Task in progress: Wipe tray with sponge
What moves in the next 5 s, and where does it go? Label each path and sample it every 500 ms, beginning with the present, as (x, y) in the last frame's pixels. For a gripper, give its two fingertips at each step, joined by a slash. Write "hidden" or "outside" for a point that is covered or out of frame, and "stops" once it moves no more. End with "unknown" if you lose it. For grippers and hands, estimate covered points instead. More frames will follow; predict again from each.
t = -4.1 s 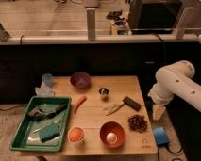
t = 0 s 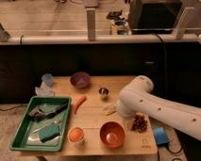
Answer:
robot's right gripper: (127, 127)/(112, 106) (106, 126)/(90, 106) (101, 125)/(83, 107) (95, 122)/(76, 106) (82, 113)/(61, 101) (67, 111)/(46, 100) (58, 107)/(47, 102) (49, 105)/(47, 104) (45, 118)/(35, 112) (44, 133)/(28, 119) (44, 140)/(28, 125)

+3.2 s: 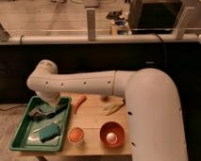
robot's right gripper: (54, 106)/(48, 103) (48, 107)/(44, 105) (45, 126)/(31, 116) (42, 136)/(27, 122) (46, 140)/(30, 126) (47, 142)/(31, 128) (47, 145)/(32, 131) (48, 146)/(33, 132) (51, 143)/(37, 128) (52, 142)/(39, 126) (52, 141)/(39, 125)

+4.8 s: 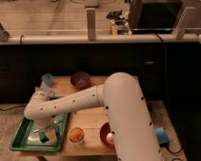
green sponge: (49, 133) (49, 133) (49, 133) (49, 134) (51, 135) (50, 135) (51, 132) (48, 130) (44, 130) (40, 135) (36, 139)
metal fork: (47, 126) (47, 126) (47, 126) (47, 126) (47, 127) (47, 126) (47, 126) (45, 126) (42, 124) (40, 126) (38, 127)
black-handled utensil: hidden hidden hidden hidden hidden hidden (47, 113) (47, 113) (47, 113) (46, 115) (45, 116)
robot's right gripper: (52, 141)/(39, 125) (52, 141)/(40, 125) (53, 142)/(41, 126) (53, 139)/(44, 127) (49, 134)/(47, 131) (49, 133)/(47, 131) (50, 130)/(49, 129) (45, 127)/(44, 126) (43, 127)/(42, 126) (29, 131)/(28, 131) (29, 137)/(27, 136)

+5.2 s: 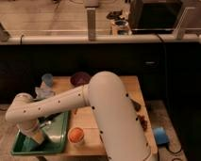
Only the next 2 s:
green sponge: (35, 141) (44, 140) (52, 139) (54, 133) (50, 130)
robot's right gripper: (32, 139)/(31, 138) (41, 140)/(40, 139) (50, 135)/(49, 134) (51, 130)/(50, 129) (46, 127)/(45, 126)

